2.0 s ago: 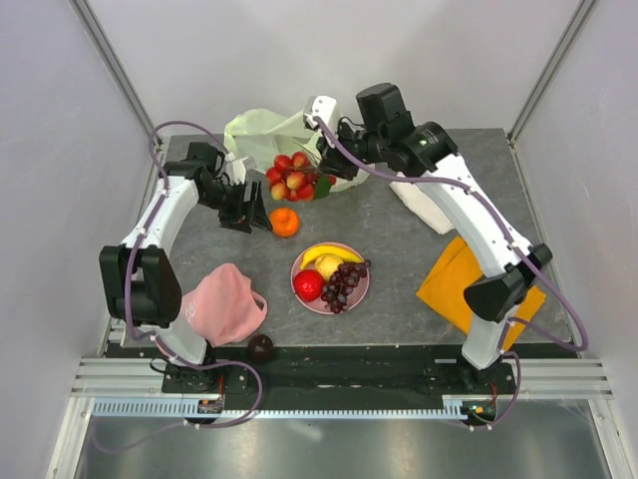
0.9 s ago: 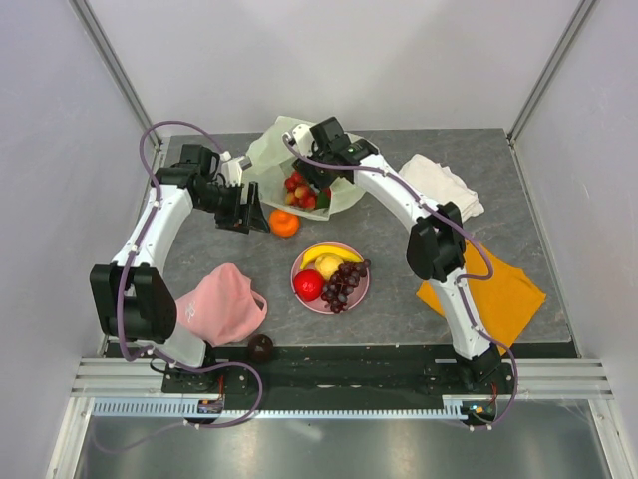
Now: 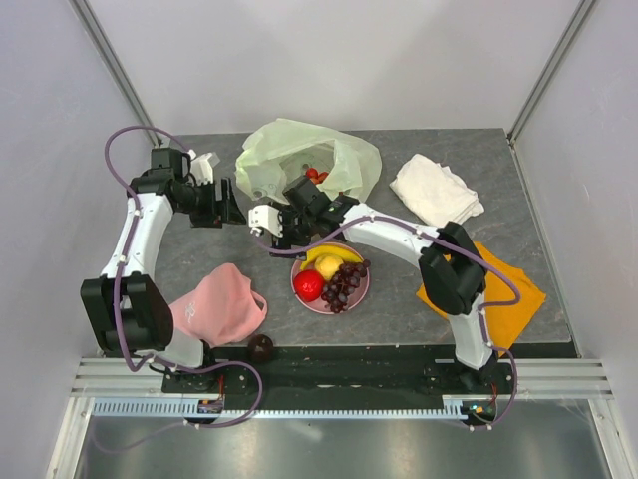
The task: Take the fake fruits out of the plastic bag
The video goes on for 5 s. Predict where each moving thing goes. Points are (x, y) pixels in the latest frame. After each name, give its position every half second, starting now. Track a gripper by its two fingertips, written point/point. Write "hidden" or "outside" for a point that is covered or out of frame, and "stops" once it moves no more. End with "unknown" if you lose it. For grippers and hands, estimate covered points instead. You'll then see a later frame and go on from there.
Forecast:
orange: hidden hidden hidden (287, 218) (287, 218) (287, 218) (287, 218) (287, 218) (287, 218) (284, 225) (280, 245)
dark purple grape bunch: (343, 285) (343, 285) (343, 285) (343, 285) (343, 285) (343, 285) (343, 286) (341, 261) (306, 207) (287, 194) hidden
robot's left gripper: (224, 224)/(245, 221) (226, 227)/(247, 223) (223, 228)/(245, 224) (239, 230)/(258, 220) (240, 230)/(260, 218) (240, 230)/(259, 218) (237, 226)/(257, 215) (238, 227)/(258, 216) (238, 227)/(258, 216) (237, 227)/(257, 216) (228, 220)/(250, 210)
robot's right gripper: (284, 255)/(282, 226) (275, 234)/(274, 211) (284, 229)/(284, 227) (273, 226)/(273, 225) (298, 229)/(303, 211) (354, 283)/(345, 251) (356, 283)/(351, 272) (352, 242)/(352, 242) (313, 176)/(313, 176) (302, 193)/(313, 173) (270, 234)/(275, 203)

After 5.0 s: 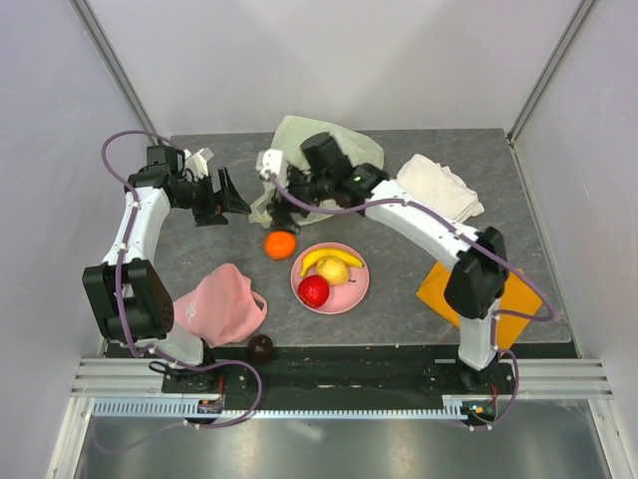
orange: (280, 244) (279, 245) (277, 243) (275, 239) (319, 255) (363, 269) (360, 266) (358, 267) (357, 269) (356, 270) hidden
red apple: (313, 291) (313, 291) (313, 291) (313, 291) (313, 291) (313, 291) (315, 293) (333, 300) stops
yellow banana: (330, 258) (330, 258) (330, 258) (330, 258) (330, 258) (330, 258) (326, 258) (319, 264) (318, 264) (318, 264) hidden
robot's left gripper: (228, 220)/(250, 211) (224, 220)/(246, 211) (224, 226)/(245, 216) (224, 226)/(245, 216) (226, 227)/(247, 216) (227, 227)/(248, 217) (227, 227)/(248, 217) (227, 227)/(248, 217) (228, 228)/(248, 217) (212, 216)/(236, 206) (180, 207)/(204, 193)
robot's right gripper: (272, 227)/(277, 195) (277, 256)/(290, 230) (277, 259)/(291, 236) (272, 251)/(284, 227) (340, 278)/(346, 248) (365, 287)/(373, 261) (360, 284)/(368, 259) (360, 288)/(369, 261) (355, 270)/(365, 239) (284, 298)/(279, 266) (267, 350)/(245, 321)

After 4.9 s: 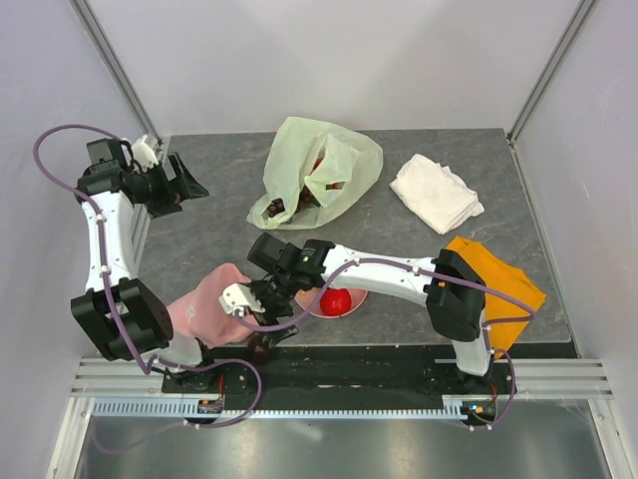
dark brown round fruit: (260, 348) hidden hidden hidden hidden hidden hidden hidden hidden hidden (312, 297)
robot's left gripper: (183, 206)/(207, 193) (183, 209)/(206, 195) (186, 214)/(208, 199) (187, 214)/(209, 199) stops
robot's right gripper: (270, 344)/(251, 314) (270, 365)/(246, 343) (268, 358)/(253, 346) (278, 316)/(269, 307) (303, 315)/(282, 290) (282, 306)/(267, 278) (285, 306)/(276, 288) (311, 301)/(299, 282) (318, 307)/(299, 280) (305, 304)/(291, 274) (294, 289)/(293, 281)

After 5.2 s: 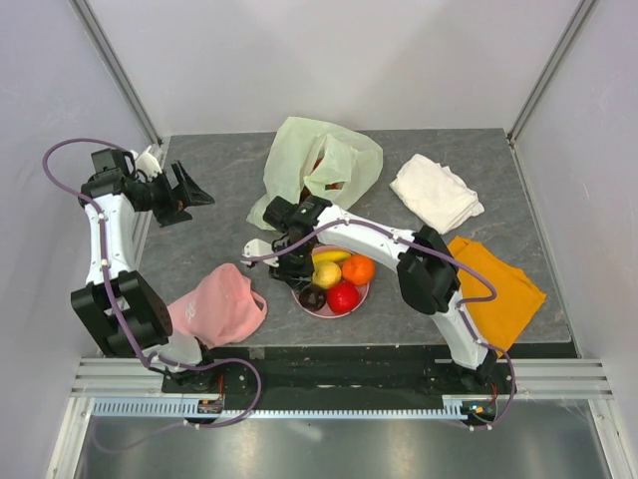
pale green plastic bag: (319, 172) (319, 172) (319, 172) (319, 172) (319, 172) (320, 172) (329, 177) (336, 185) (335, 187) (336, 187) (331, 185)
red lychee bunch with leaf: (322, 179) (322, 179) (322, 179) (322, 179) hidden (325, 185) (332, 186) (331, 196) (329, 198) (325, 196) (319, 196)
dark purple grape bunch: (289, 206) hidden (289, 206) (289, 206) (292, 207) (297, 208) (317, 206) (315, 213) stops
robot's left gripper: (192, 215)/(212, 200) (194, 214)/(213, 200) (234, 211)/(257, 203) (253, 215)/(277, 225) (273, 206)/(289, 230) (276, 213)/(276, 213) (288, 200)/(288, 200) (294, 197)/(294, 197) (298, 197)/(298, 197) (301, 190)/(301, 190) (288, 178)/(288, 178)
robot's right gripper: (297, 293)/(295, 285) (291, 286)/(289, 275) (300, 179)/(313, 158) (289, 195)/(302, 179) (307, 200)/(324, 184) (344, 201)/(362, 183) (387, 192)/(405, 177) (328, 180)/(334, 173) (327, 175)/(334, 169) (358, 159)/(358, 159) (309, 205)/(309, 205)

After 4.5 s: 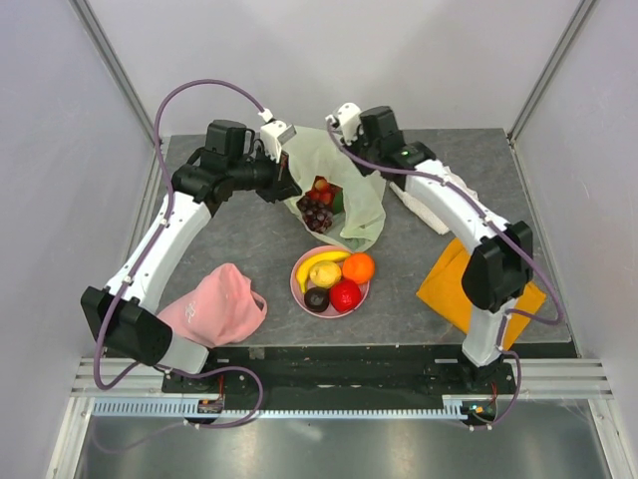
red lychee bunch with leaf: (325, 196) (320, 196) (324, 193) (335, 195) (347, 197) (343, 198) (341, 197) (343, 195) (343, 199) (345, 202) (353, 202)
dark purple grape bunch: (315, 215) (315, 213) (321, 210) (326, 210) (342, 218) (342, 219) (343, 220) (346, 220) (348, 223) (349, 228) (353, 231)
robot's left gripper: (302, 191)/(302, 191) (290, 178)/(290, 178) (299, 181)/(299, 181) (296, 180)/(296, 180) (300, 183)/(300, 183) (302, 172)/(302, 172) (303, 158)/(303, 158) (304, 162)/(305, 162) (304, 165)/(305, 165) (303, 162)/(304, 163) (300, 153)/(301, 153)
robot's right gripper: (357, 159)/(357, 159) (309, 209)/(309, 209) (344, 171)/(344, 171) (397, 167)/(397, 167) (405, 180)/(412, 173) (341, 197)/(343, 194) (346, 174)/(349, 172) (343, 170)/(360, 158) (343, 180)/(362, 168) (348, 176)/(361, 168) (350, 174)/(362, 165)

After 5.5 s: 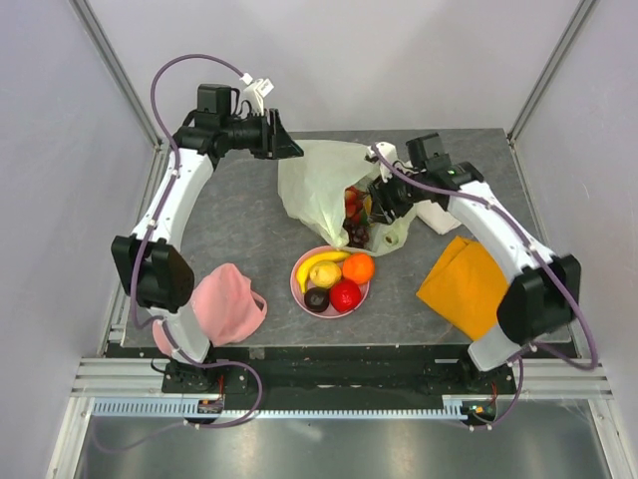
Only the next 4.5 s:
red lychee bunch with leaf: (355, 206) (351, 202) (339, 202) (341, 202) (344, 203) (348, 204) (349, 200) (353, 188) (367, 193) (363, 231)
dark purple grape bunch: (355, 234) hidden (339, 228) (343, 229) (346, 230) (351, 233) (352, 232) (351, 232) (352, 232) hidden
brown kiwi: (374, 208) (356, 262) (346, 270) stops
robot's left gripper: (295, 152)/(303, 153) (290, 148)/(300, 150) (282, 157)/(292, 160) (278, 158)/(292, 163) (279, 185)/(295, 193) (278, 187)/(295, 194) (279, 187)/(295, 194) (281, 188)/(297, 194) (282, 176)/(298, 182) (279, 174)/(296, 179)
robot's right gripper: (369, 220)/(379, 209) (357, 278)/(358, 261) (346, 283)/(348, 263) (346, 268)/(350, 238) (351, 217)/(365, 199) (356, 201)/(375, 182) (367, 200)/(373, 194) (364, 179)/(364, 179) (395, 192)/(395, 192) (378, 232)/(378, 232)

